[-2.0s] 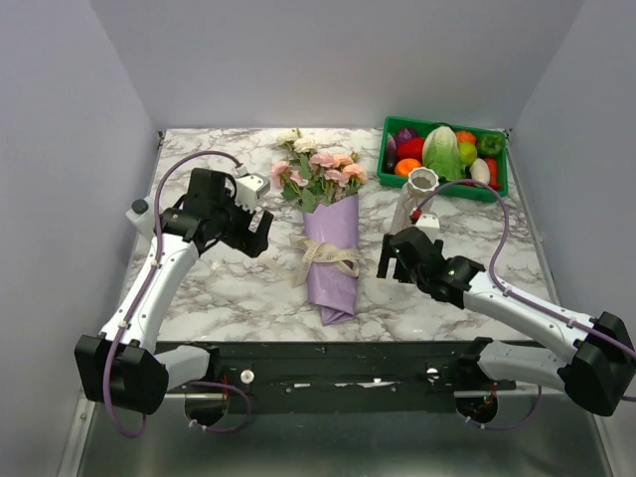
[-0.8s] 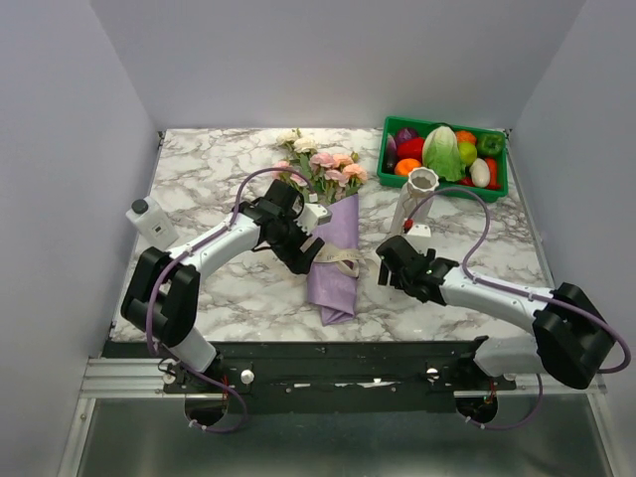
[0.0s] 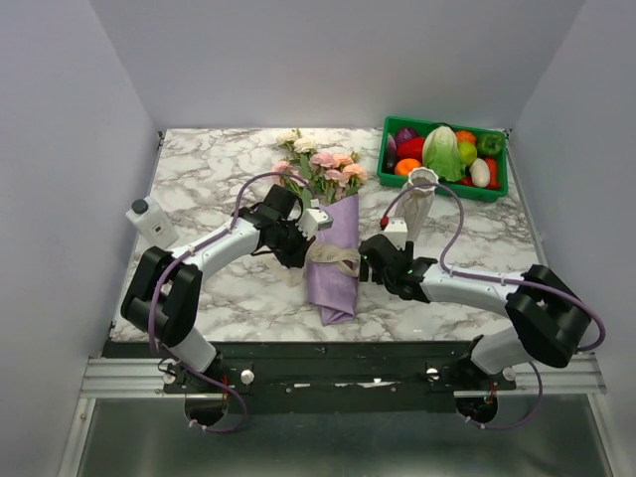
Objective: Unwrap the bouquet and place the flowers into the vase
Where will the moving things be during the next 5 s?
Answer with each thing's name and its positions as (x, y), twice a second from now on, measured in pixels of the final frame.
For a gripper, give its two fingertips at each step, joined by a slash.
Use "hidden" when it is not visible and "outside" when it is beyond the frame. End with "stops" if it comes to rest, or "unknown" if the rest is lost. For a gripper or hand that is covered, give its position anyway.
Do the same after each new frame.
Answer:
cream ribbon: (318, 258) (318, 255) (317, 254) (299, 252) (294, 260) (303, 267) stops
robot's left gripper: (302, 265)/(302, 265) (292, 255)/(292, 255) (288, 255)/(288, 255) (246, 227)/(246, 227) (186, 229)/(188, 230) (235, 210)/(260, 231) (304, 211)/(317, 228) (316, 213)/(324, 227) (322, 215)/(324, 220) (321, 211)/(321, 211) (330, 194)/(331, 195)
robot's right gripper: (367, 267)/(395, 267) (361, 261)/(385, 260) (374, 263)/(374, 263) (415, 255)/(415, 255) (477, 251)/(478, 252) (474, 224)/(506, 248) (457, 221)/(482, 233) (455, 215)/(478, 225) (457, 214)/(477, 222) (463, 214)/(481, 221) (466, 216)/(483, 223)

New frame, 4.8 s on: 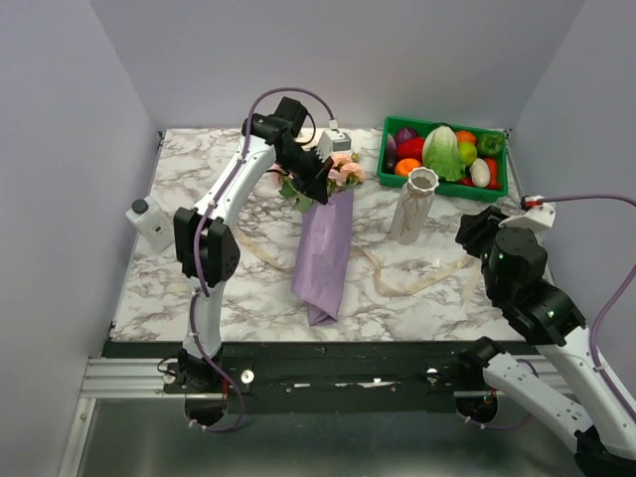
purple and pink wrapping paper: (324, 256) (336, 256) (362, 277) (361, 279) (361, 279) (361, 279) (349, 276) (335, 276) stops
robot's left gripper: (327, 201)/(327, 201) (327, 206)/(336, 219) (292, 215)/(310, 228) (343, 211)/(355, 233) (266, 181)/(289, 199) (252, 180)/(278, 197) (210, 159)/(244, 169) (192, 139)/(231, 149) (272, 207)/(298, 221) (286, 227)/(304, 236) (298, 241)/(298, 241)
robot's right gripper: (466, 215)/(483, 222) (462, 216)/(482, 225) (458, 216)/(481, 225) (430, 227)/(455, 235) (378, 257)/(394, 261) (339, 251)/(339, 251) (239, 273)/(250, 259) (224, 264)/(239, 242) (355, 225)/(375, 214) (385, 215)/(398, 212) (403, 211)/(406, 210)

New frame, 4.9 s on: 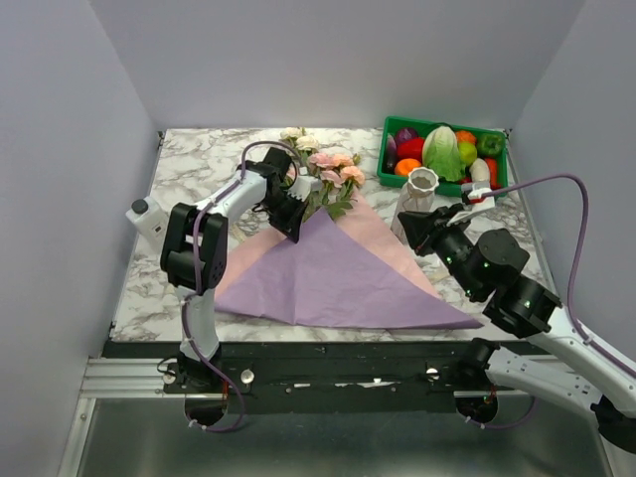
purple and pink wrapping paper: (332, 276) (332, 277) (332, 278) (331, 282) (328, 299) (325, 315) (324, 322) stops
peach rose stem: (337, 205) (337, 205) (337, 205) (337, 205) (337, 205) (337, 205) (337, 205) (337, 205) (342, 203) (374, 169) (413, 127)
robot's left gripper: (298, 241)/(298, 241) (305, 243)/(305, 243) (303, 313)/(302, 314) (308, 284)/(294, 318) (287, 216)/(296, 252) (266, 222)/(289, 243) (248, 228)/(274, 248) (245, 227)/(272, 247) (245, 227)/(271, 246) (241, 219)/(268, 238) (241, 217)/(268, 235)
robot's right gripper: (402, 211)/(405, 211) (399, 210)/(401, 209) (371, 215)/(372, 214) (339, 296)/(339, 296) (347, 322)/(355, 310) (339, 233)/(348, 231) (324, 238)/(337, 238) (328, 233)/(337, 233) (339, 231)/(339, 231) (368, 165)/(368, 165) (467, 84)/(467, 84)

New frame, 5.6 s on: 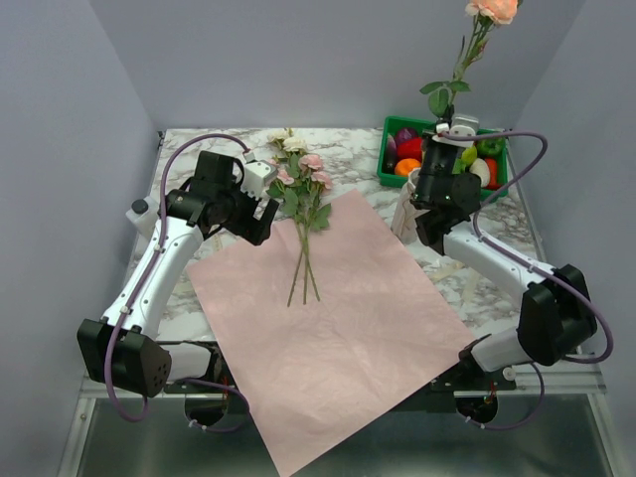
peach rose stem: (459, 76) (453, 89) (444, 120) (439, 141) stops
pink rose stem: (310, 208) (310, 208) (310, 208) (310, 208) (310, 208) (310, 208) (310, 208) (312, 206) (317, 195) (328, 159) (426, 82)
robot's left gripper: (241, 216)/(269, 234) (240, 216)/(268, 234) (241, 214)/(269, 232) (243, 215)/(270, 232) (241, 214)/(270, 231) (227, 209)/(257, 223) (226, 210)/(256, 225) (226, 212)/(255, 227) (225, 216)/(254, 230) (227, 216)/(256, 231) (231, 218)/(259, 232)
robot's right gripper: (450, 103)/(450, 103) (440, 120)/(440, 120) (437, 151)/(437, 151) (417, 170)/(447, 174) (348, 200)/(370, 197) (291, 223)/(302, 221) (295, 226)/(309, 225) (307, 225)/(314, 225) (317, 223)/(317, 223) (327, 195)/(327, 195) (408, 104)/(408, 104)

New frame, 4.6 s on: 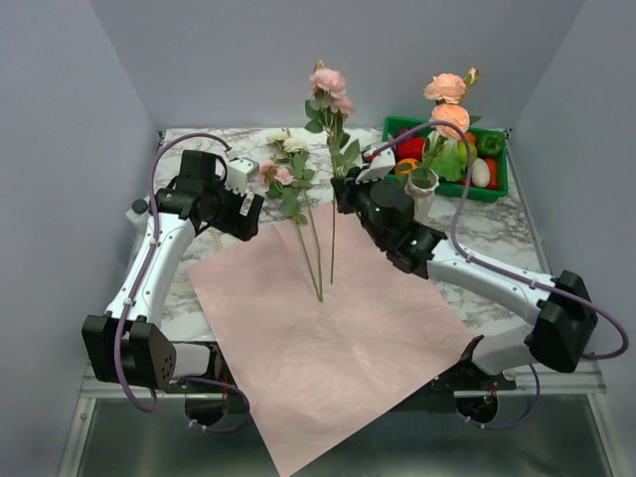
pink rose stem: (332, 145) (451, 66) (519, 66) (488, 82) (487, 104) (511, 146) (464, 148) stops
robot's left gripper: (228, 216)/(256, 231) (232, 218)/(260, 232) (233, 218)/(261, 232) (232, 214)/(260, 228) (232, 214)/(260, 228) (233, 214)/(261, 228) (234, 215)/(262, 228) (233, 214)/(261, 227) (208, 210)/(239, 218) (208, 212)/(238, 220) (208, 214)/(238, 223)
robot's right gripper: (336, 176)/(336, 176) (435, 94)/(435, 94) (491, 93)/(491, 93) (471, 103)/(471, 103) (453, 135)/(459, 136) (446, 134)/(480, 135) (411, 151)/(444, 146) (339, 175)/(359, 163) (290, 212)/(305, 201) (284, 216)/(301, 205) (282, 216)/(294, 210)

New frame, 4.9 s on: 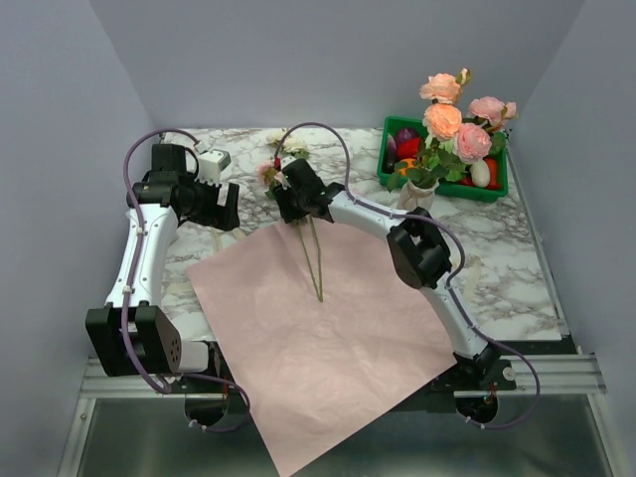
pink rose stem: (291, 210) (289, 211) (288, 211) (288, 185) (349, 120) (403, 73) (419, 65) (415, 82) (408, 118) (406, 141) (403, 147)
robot's right gripper: (282, 216)/(295, 209) (286, 215)/(290, 213) (292, 221)/(295, 220) (296, 209)/(296, 209) (359, 109)/(359, 109) (419, 95)/(419, 95) (420, 81)/(420, 81) (414, 100)/(414, 100) (413, 125)/(423, 125) (403, 148)/(436, 148) (336, 202)/(362, 191)

